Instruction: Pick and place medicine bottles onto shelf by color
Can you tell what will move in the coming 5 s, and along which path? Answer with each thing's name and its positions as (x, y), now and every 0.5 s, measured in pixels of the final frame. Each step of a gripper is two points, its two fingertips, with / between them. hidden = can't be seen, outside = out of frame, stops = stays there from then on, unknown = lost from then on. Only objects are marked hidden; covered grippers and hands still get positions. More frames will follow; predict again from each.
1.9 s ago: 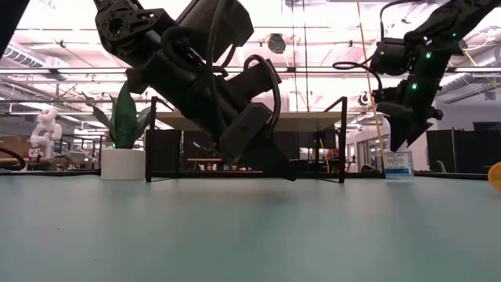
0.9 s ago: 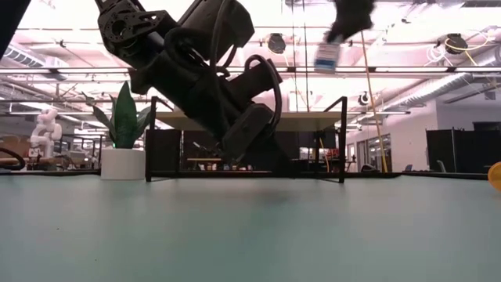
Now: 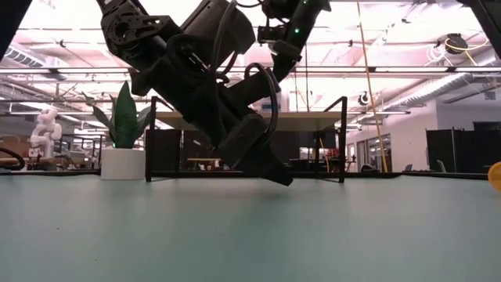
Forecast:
robot's left gripper: (281, 172)/(290, 182) (281, 172)/(291, 181) (280, 173)/(290, 182) (280, 173)/(290, 182) (280, 173)/(289, 183) (278, 175)/(287, 185) (274, 179)/(283, 189) (273, 181)/(281, 192) (277, 178)/(286, 187) stops
robot's right gripper: (270, 87)/(272, 87) (261, 87)/(263, 88) (261, 93)/(263, 94) (259, 90)/(261, 93) (260, 92)/(262, 93) (259, 91)/(261, 92) (258, 73)/(260, 75) (286, 63)/(289, 65) (328, 76)/(330, 80) (337, 85)/(337, 95) (329, 49)/(324, 73)

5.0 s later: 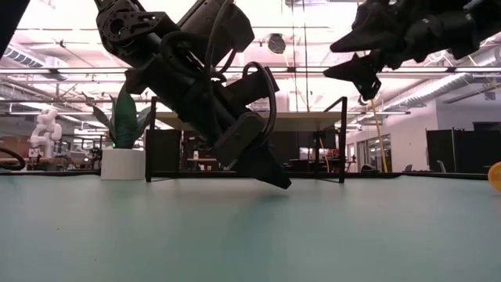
robot's left gripper: (279, 175)/(289, 184) (281, 172)/(292, 179) (282, 170)/(294, 176) (290, 163)/(303, 167) (299, 154)/(311, 160) (303, 151)/(311, 158) (329, 114)/(334, 117) (336, 98)/(342, 98) (330, 107)/(339, 110) (322, 124)/(331, 130) (320, 128)/(330, 133)
robot's right gripper: (329, 49)/(324, 73) (343, 54)/(340, 71) (354, 53)/(349, 70) (431, 103)/(425, 110) outside/(495, 123) outside outside outside outside outside outside

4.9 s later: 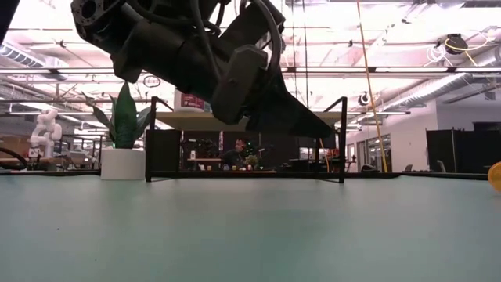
white bottle with pink label: hidden hidden hidden hidden hidden hidden (447, 93) (300, 74) hidden hidden hidden
robot's left gripper: (320, 127)/(330, 132) (316, 134)/(326, 140) (315, 134)/(325, 140) (314, 134)/(325, 139) (312, 135)/(324, 140) (311, 137)/(323, 141) (309, 137)/(322, 137) (313, 135)/(327, 133) (301, 154)/(314, 155) (297, 160)/(311, 159) (278, 182)/(290, 185)
robot's right gripper: outside outside outside outside outside outside (440, 80)/(431, 87) (298, 63)/(298, 67) (261, 90)/(263, 91) (260, 92)/(263, 94) (258, 82)/(263, 86)

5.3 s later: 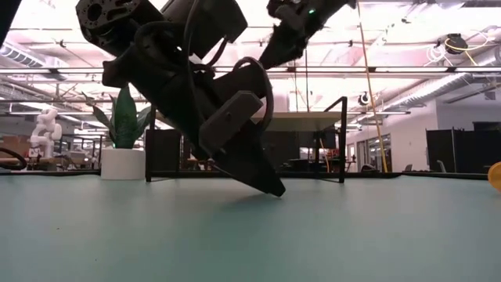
amber pill bottle with white cap: (497, 176) (497, 176) (497, 176) (497, 176) (497, 176) (497, 176) (497, 176) (497, 176) (495, 176) (481, 164) (460, 126)
robot's left gripper: (271, 190)/(282, 193) (273, 185)/(288, 186) (283, 175)/(299, 173) (302, 153)/(320, 144) (315, 109)/(334, 101) (314, 126)/(330, 121) (288, 157)/(307, 152) (279, 159)/(299, 154) (280, 158)/(300, 153) (281, 158)/(302, 152) (306, 119)/(327, 107)
robot's right gripper: (258, 65)/(262, 70) (283, 49)/(285, 57) (315, 34)/(304, 46) (381, 12)/(359, 34) (368, 6)/(352, 35) outside outside outside outside outside/(481, 175) (459, 110)/(432, 126)

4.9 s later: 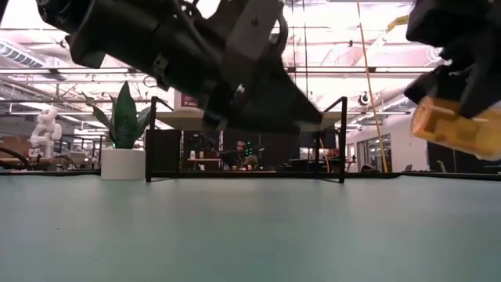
amber pill bottle with white cap: (462, 128) (453, 121) (444, 115) (435, 109) (434, 78) (423, 58) (414, 76) (417, 78) (419, 80) (409, 86) (393, 103)
robot's left gripper: (299, 132)/(321, 121) (330, 42)/(353, 23) (340, 50)/(375, 31) (378, 57)/(417, 39) (418, 23)/outside (422, 25)/(455, 10) outside (447, 9)/outside (453, 25)/(474, 16) (454, 31)/(470, 23) (426, 60)/(459, 53)
robot's right gripper: (463, 118)/(436, 132) (451, 88)/(425, 110) (445, 90)/(418, 116) (426, 87)/(400, 114) (426, 54)/(397, 88) (411, 21)/(379, 57) (402, 49)/(378, 81) (395, 51)/(376, 84) (408, 49)/(385, 82) (404, 50)/(381, 81) (381, 81)/(364, 105)

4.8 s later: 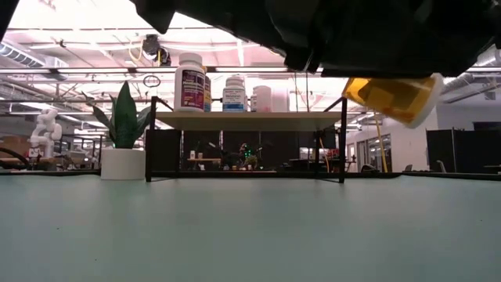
amber pill bottle with white cap: (395, 94) (391, 117) (405, 117) (387, 118) (374, 116) (384, 110) (401, 103) (424, 96) (452, 89) (467, 69) (468, 67)
robot's left gripper: (428, 68)/(456, 61) (439, 57)/(470, 51) (453, 42)/(484, 40) (444, 65)/(465, 64) (418, 75)/(445, 78) (427, 76)/(452, 75) (405, 90)/(436, 101) (427, 47)/(472, 40) (424, 56)/(462, 60) (428, 58)/(468, 52) (439, 56)/(463, 53)
robot's right gripper: (389, 63)/(369, 90) (380, 90)/(364, 116) (397, 74)/(370, 111) (376, 79)/(354, 113) (370, 79)/(349, 112) (375, 69)/(352, 104) (398, 91)/(374, 119) (402, 52)/(375, 87) (429, 59)/(395, 94) (477, 26)/(423, 70) (479, 26)/(421, 71)

